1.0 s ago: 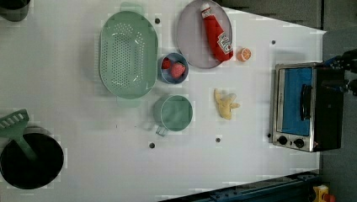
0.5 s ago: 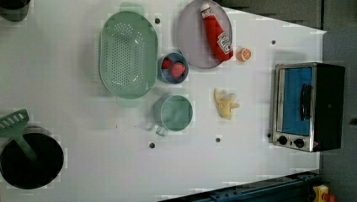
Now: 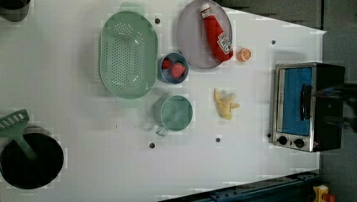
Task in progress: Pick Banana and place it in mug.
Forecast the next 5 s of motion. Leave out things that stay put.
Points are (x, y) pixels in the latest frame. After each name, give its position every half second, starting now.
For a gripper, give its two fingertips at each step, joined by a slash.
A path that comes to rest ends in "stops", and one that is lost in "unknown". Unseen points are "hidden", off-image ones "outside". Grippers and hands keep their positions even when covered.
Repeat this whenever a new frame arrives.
peeled toy banana: (225, 104) (225, 104) (225, 104) (226, 106) (231, 109) (244, 108) (266, 110) (301, 113) (278, 123) (217, 132) (179, 128)
black robot gripper: (312, 95)/(324, 119) (248, 110)/(265, 126) (234, 101)/(250, 113) (222, 102)/(237, 112) (222, 108)/(235, 115) (235, 106)/(248, 113) (257, 105)/(272, 113) (292, 108)/(309, 116) (266, 117)/(284, 128) (206, 126)/(223, 136) (170, 122)/(186, 132)

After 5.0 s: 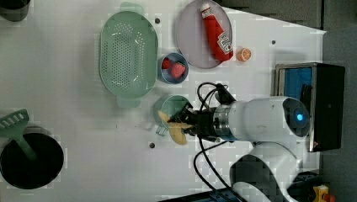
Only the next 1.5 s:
peeled toy banana: (176, 128) (178, 124) (175, 119) (171, 114)
black robot gripper: (168, 121)/(183, 131) (170, 119)/(183, 128) (187, 112)/(203, 128) (205, 105)/(223, 127)

